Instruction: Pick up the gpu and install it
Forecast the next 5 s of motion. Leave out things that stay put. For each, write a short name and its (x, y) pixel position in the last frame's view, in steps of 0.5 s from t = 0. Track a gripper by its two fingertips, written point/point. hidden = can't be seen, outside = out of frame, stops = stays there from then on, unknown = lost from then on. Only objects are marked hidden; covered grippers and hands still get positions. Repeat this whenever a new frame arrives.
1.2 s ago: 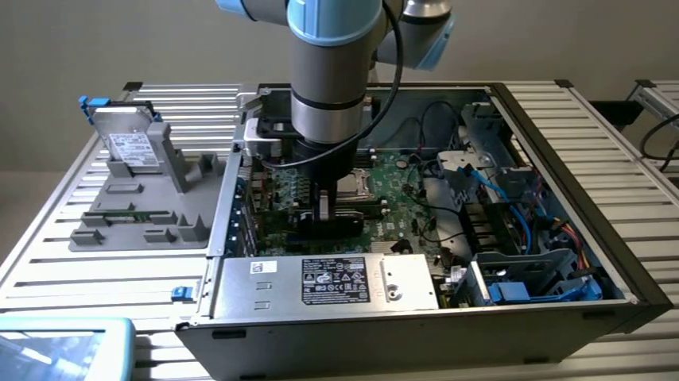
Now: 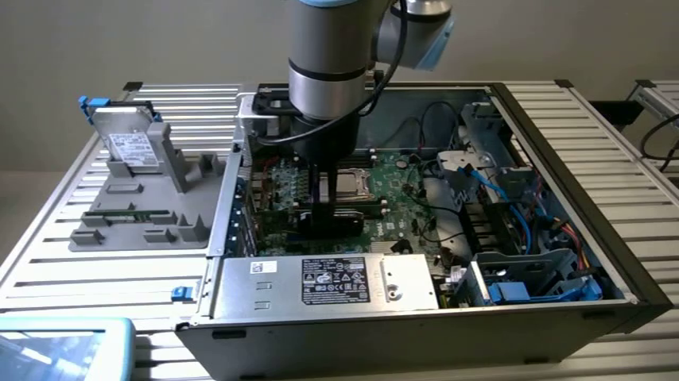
gripper: (319, 205)/(319, 223) (318, 195)/(319, 213) (318, 186)/(319, 204) (318, 186)/(319, 204) (318, 185)/(319, 203) (318, 190)/(319, 199) (317, 194)/(317, 195) (311, 195)/(311, 196) (308, 198)/(308, 199) (308, 201)/(308, 202) (303, 204)/(303, 205)

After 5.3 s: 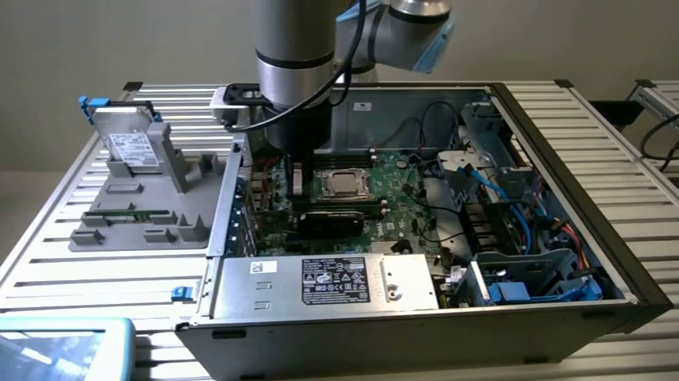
gripper: (301, 205)/(301, 206) (299, 206)/(299, 206) (299, 206)/(299, 207) (298, 207)/(298, 208) (297, 209)/(297, 210) (307, 207)/(307, 208) (315, 205)/(315, 206) (324, 204)/(324, 205) (325, 206)/(325, 207) stops

